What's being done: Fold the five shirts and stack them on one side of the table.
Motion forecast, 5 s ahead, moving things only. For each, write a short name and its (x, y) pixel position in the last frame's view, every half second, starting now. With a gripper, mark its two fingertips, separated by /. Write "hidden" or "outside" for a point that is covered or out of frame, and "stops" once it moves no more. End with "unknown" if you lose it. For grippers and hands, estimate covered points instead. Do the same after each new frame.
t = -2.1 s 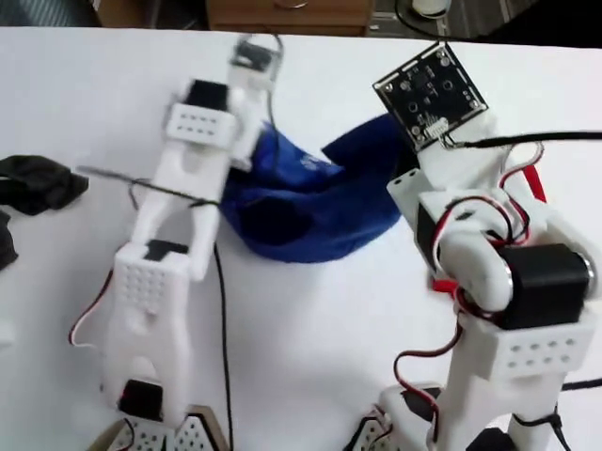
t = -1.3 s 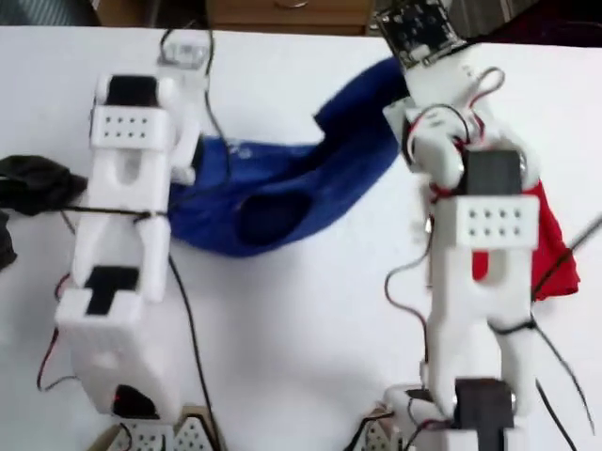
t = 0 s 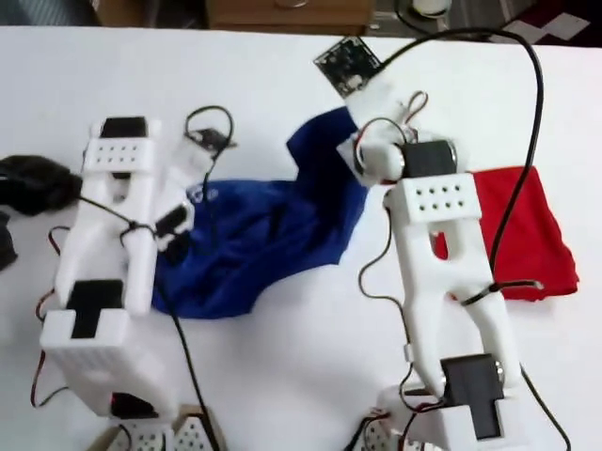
blue T-shirt with white print: (255, 228) (254, 227) (250, 225) (266, 194) (295, 152) (303, 133) (295, 161) (317, 148) (311, 208) (275, 245) (234, 264)
left gripper: (153, 252)/(174, 263) (167, 251)/(171, 254) (144, 198)/(148, 201) (126, 194)/(131, 197) (106, 158)/(111, 161) (87, 119)/(92, 121) (96, 141)/(101, 144) (34, 96)/(41, 98) (3, 135)/(9, 135) (14, 176)/(20, 176) (33, 203)/(39, 205)
right gripper: (352, 168)/(357, 164) (351, 165)/(356, 161) (351, 164)/(356, 161) (394, 98)/(399, 94) (418, 51)/(424, 47) (445, 42)/(452, 38) (423, 62)/(430, 57) (497, 18)/(510, 16) (522, 73)/(537, 72) (471, 130)/(484, 127) (403, 172)/(412, 167)

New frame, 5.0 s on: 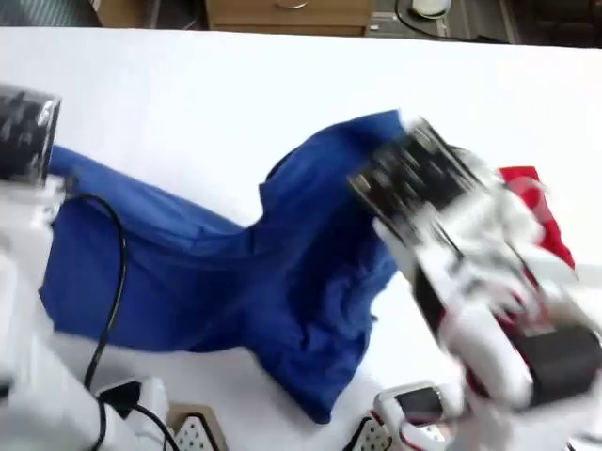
blue T-shirt with white print: (231, 265) (228, 291) stops
left gripper: (34, 205)/(40, 207) (73, 260)/(79, 262) (79, 298)/(91, 301) (79, 304)/(92, 308) (80, 305)/(93, 308) (85, 306)/(96, 310) (91, 307)/(98, 309) stops
right gripper: (399, 175)/(407, 169) (324, 273)/(330, 269) (310, 306)/(325, 295) (324, 286)/(360, 256) (343, 274)/(381, 241) (326, 278)/(361, 249) (320, 263)/(348, 241) (318, 263)/(346, 241) (318, 275)/(347, 252) (318, 287)/(347, 263) (311, 288)/(339, 265)

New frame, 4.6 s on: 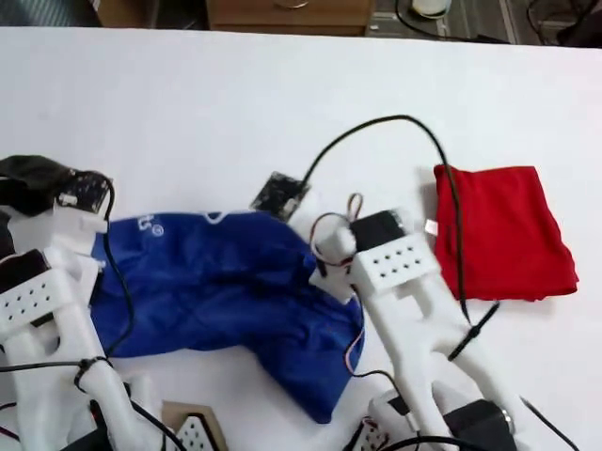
blue T-shirt with white print: (230, 293) (230, 293) (230, 293) (230, 293) (230, 293) (234, 289) (237, 277) (243, 261) (252, 249) (277, 233) (296, 218)
left gripper: (90, 303)/(96, 305) (90, 303)/(96, 305) (90, 303)/(96, 305) (90, 303)/(96, 305) (90, 303)/(96, 305) (87, 296)/(93, 298) (86, 276)/(91, 278) (81, 261)/(87, 263) (69, 247)/(75, 248) (57, 219)/(64, 221) (43, 206)/(49, 206)
right gripper: (318, 289)/(347, 265) (310, 287)/(336, 265) (305, 285)/(328, 266) (304, 280)/(319, 267) (303, 261)/(308, 257) (315, 222)/(320, 218) (331, 186)/(335, 182) (347, 153)/(352, 147) (364, 130)/(370, 124) (392, 80)/(401, 74) (429, 35)/(440, 29)

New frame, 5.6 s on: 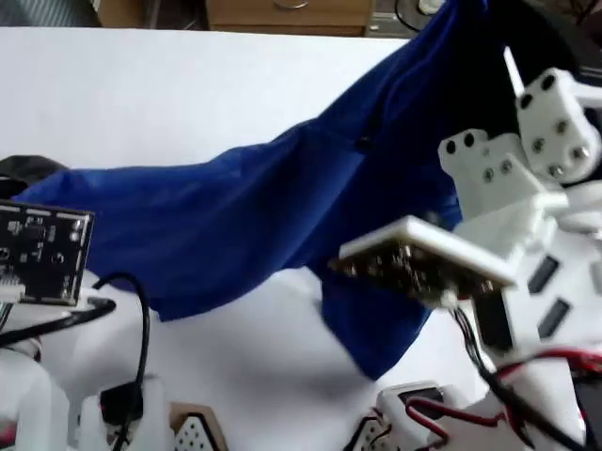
blue T-shirt with white print: (306, 202) (309, 221) (310, 230) (303, 213) (290, 212) (286, 226) (289, 272) (266, 242) (268, 224) (265, 228) (267, 235)
left gripper: (21, 204)/(27, 204) (9, 209)/(15, 207) (0, 202)/(5, 199) (0, 173)/(3, 170) (0, 177)/(0, 172) (0, 191)/(0, 186) (0, 211)/(0, 206) (19, 184)/(24, 183) (73, 176)/(79, 178) (101, 182)/(106, 184) (100, 197)/(105, 200)
right gripper: (471, 5)/(483, 0) (506, 27)/(519, 22) (533, 45)/(547, 41) (528, 48)/(542, 44) (523, 50)/(537, 46) (541, 90)/(557, 87) (581, 169)/(598, 168) (450, 67)/(462, 64) (374, 58)/(381, 53) (372, 88)/(377, 84) (387, 103)/(392, 99)

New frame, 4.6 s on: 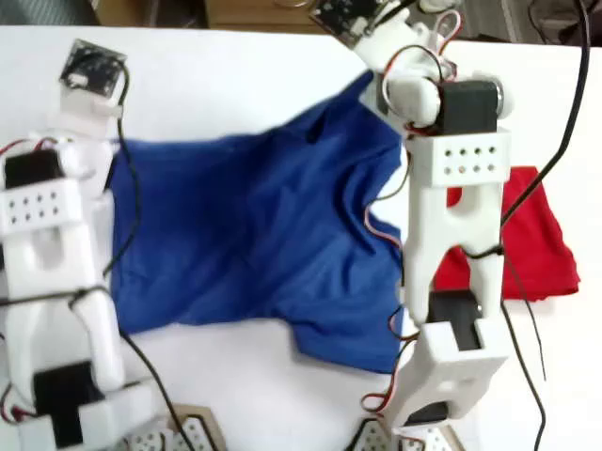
blue T-shirt with white print: (263, 229) (267, 237) (267, 256) (265, 270) (264, 272) (266, 272) (263, 263) (259, 231) (262, 252) (267, 263) (268, 266)
left gripper: (104, 183)/(110, 185) (98, 201)/(103, 203) (96, 229)/(101, 232) (97, 268)/(102, 271) (102, 282)/(106, 285) (118, 291)/(122, 294) (87, 213)/(91, 216) (85, 173)/(90, 175) (94, 197)/(98, 200) (101, 236)/(106, 239) (110, 267)/(115, 270)
right gripper: (374, 95)/(379, 91) (391, 105)/(395, 101) (395, 168)/(400, 164) (390, 247)/(395, 243) (400, 276)/(404, 272) (401, 286)/(405, 282) (406, 204)/(411, 200) (409, 126)/(413, 123) (410, 152)/(415, 148) (406, 213)/(411, 209) (399, 264)/(404, 260)

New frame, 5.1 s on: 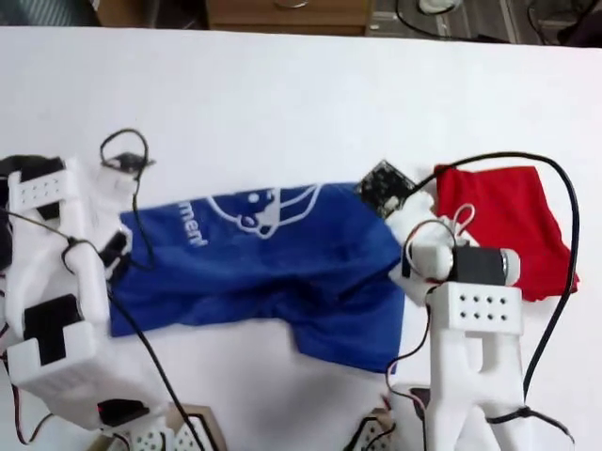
blue T-shirt with white print: (268, 267) (269, 268) (269, 269) (270, 269) (270, 270) (270, 270) (270, 270) (271, 265) (273, 257) stops
left gripper: (112, 272)/(117, 275) (114, 283)/(118, 285) (115, 288)/(120, 291) (120, 297)/(125, 300) (114, 299)/(130, 309) (89, 246)/(114, 261) (110, 229)/(134, 242) (126, 232)/(145, 243) (125, 214)/(141, 223) (126, 228)/(145, 237) (127, 266)/(150, 276)
right gripper: (398, 273)/(403, 270) (402, 291)/(407, 288) (399, 309)/(404, 306) (395, 323)/(404, 316) (393, 328)/(413, 312) (398, 288)/(432, 263) (378, 242)/(411, 218) (359, 223)/(383, 205) (361, 204)/(383, 190) (367, 190)/(390, 175) (372, 184)/(397, 165)

